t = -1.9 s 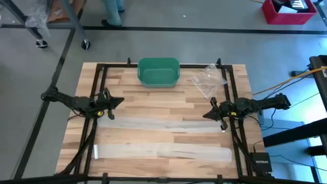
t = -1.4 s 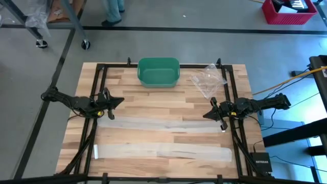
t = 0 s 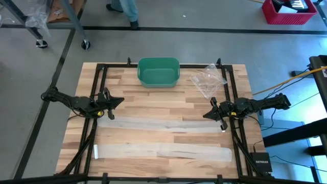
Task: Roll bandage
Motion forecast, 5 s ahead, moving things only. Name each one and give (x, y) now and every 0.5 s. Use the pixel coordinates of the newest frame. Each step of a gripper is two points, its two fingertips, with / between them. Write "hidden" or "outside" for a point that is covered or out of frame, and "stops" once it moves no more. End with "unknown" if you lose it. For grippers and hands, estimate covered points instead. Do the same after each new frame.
robot's right gripper: (203, 117)/(203, 117) (203, 117)/(203, 117) (203, 117)/(203, 117) (203, 117)/(203, 117) (203, 117)/(203, 117) (203, 117)/(203, 117) (202, 116)/(202, 116) (205, 105)/(205, 105) (209, 114)/(209, 113) (222, 126)/(223, 125) (218, 128)/(222, 124)

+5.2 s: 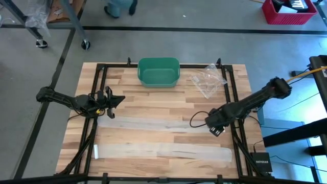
white gauze bandage: (161, 125) (161, 125) (159, 124) (156, 124) (153, 123) (149, 123) (144, 122) stops
robot's left gripper: (126, 98)/(126, 98) (126, 98)/(126, 98) (126, 98)/(126, 98) (126, 96)/(126, 97) (153, 108)/(153, 108) (166, 115)/(166, 117) (169, 111)/(170, 118) (169, 107)/(171, 112) (169, 107)/(171, 113) (169, 108)/(170, 111) (170, 112)/(170, 113)
robot's right gripper: (221, 128)/(224, 124) (222, 130)/(226, 126) (221, 129)/(223, 126) (212, 118)/(212, 117) (201, 108)/(202, 107) (190, 115)/(190, 113) (178, 111)/(179, 109) (175, 107)/(175, 106) (174, 107)/(174, 106) (173, 108)/(173, 107) (180, 115)/(181, 110)

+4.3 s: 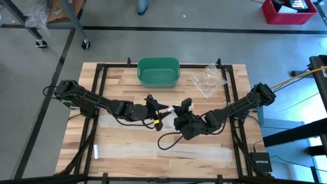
robot's left gripper: (169, 107)/(171, 112) (170, 110)/(170, 111) (170, 115)/(170, 116) (171, 116)/(171, 117) (171, 116)/(171, 118) (169, 114)/(169, 115) (170, 120)/(170, 121) (170, 119)/(170, 121) (169, 114)/(169, 117) (164, 107)/(165, 114) (165, 108)/(166, 115)
robot's right gripper: (173, 108)/(173, 107) (173, 110)/(174, 108) (191, 115)/(192, 108) (183, 117)/(183, 111) (179, 118)/(178, 115) (181, 115)/(181, 113) (182, 123)/(181, 114) (178, 122)/(177, 116) (177, 115)/(177, 114) (177, 111)/(177, 110) (177, 110)/(177, 109)

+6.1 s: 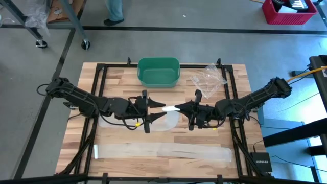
robot's left gripper: (166, 106)/(167, 113) (166, 108)/(167, 109) (165, 110)/(165, 111) (167, 115)/(167, 115) (168, 114)/(168, 114) (167, 113)/(167, 114) (164, 110)/(165, 113) (161, 104)/(164, 112) (162, 109)/(164, 118) (163, 104)/(165, 113) (163, 105)/(165, 113)
robot's right gripper: (174, 109)/(175, 108) (174, 109)/(175, 107) (183, 113)/(183, 105) (183, 116)/(183, 108) (176, 116)/(176, 105) (176, 114)/(176, 109) (178, 109)/(178, 108) (177, 110)/(177, 109) (175, 106)/(175, 105) (173, 109)/(173, 108) (173, 110)/(173, 109)

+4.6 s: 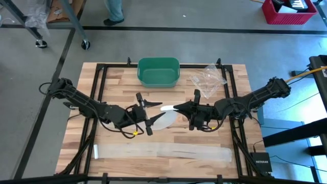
robot's left gripper: (163, 104)/(165, 113) (163, 106)/(165, 113) (163, 107)/(165, 111) (163, 107)/(165, 114) (165, 109)/(165, 112) (164, 112)/(164, 113) (166, 113)/(166, 114) (169, 112)/(169, 112) (169, 113)/(169, 113) (167, 113)/(167, 114) (159, 103)/(162, 109)
robot's right gripper: (174, 109)/(174, 108) (173, 110)/(173, 109) (173, 110)/(173, 109) (173, 110)/(173, 109) (173, 111)/(173, 110) (179, 119)/(178, 110) (193, 123)/(190, 113) (180, 115)/(178, 105) (177, 114)/(176, 105) (176, 110)/(175, 109) (175, 106)/(175, 104)

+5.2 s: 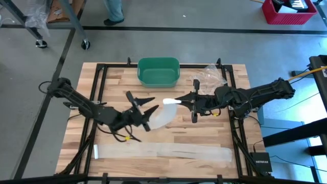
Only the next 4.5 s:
robot's left gripper: (155, 99)/(158, 106) (160, 103)/(160, 110) (161, 105)/(161, 113) (163, 105)/(163, 112) (163, 109)/(163, 110) (160, 109)/(160, 110) (163, 108)/(163, 108) (163, 105)/(163, 106) stops
robot's right gripper: (175, 102)/(175, 101) (170, 108)/(170, 107) (170, 110)/(169, 109) (168, 110)/(168, 108) (168, 112)/(168, 108) (174, 110)/(174, 103) (173, 112)/(172, 104) (177, 110)/(177, 102) (172, 109)/(173, 101) (170, 108)/(170, 104)

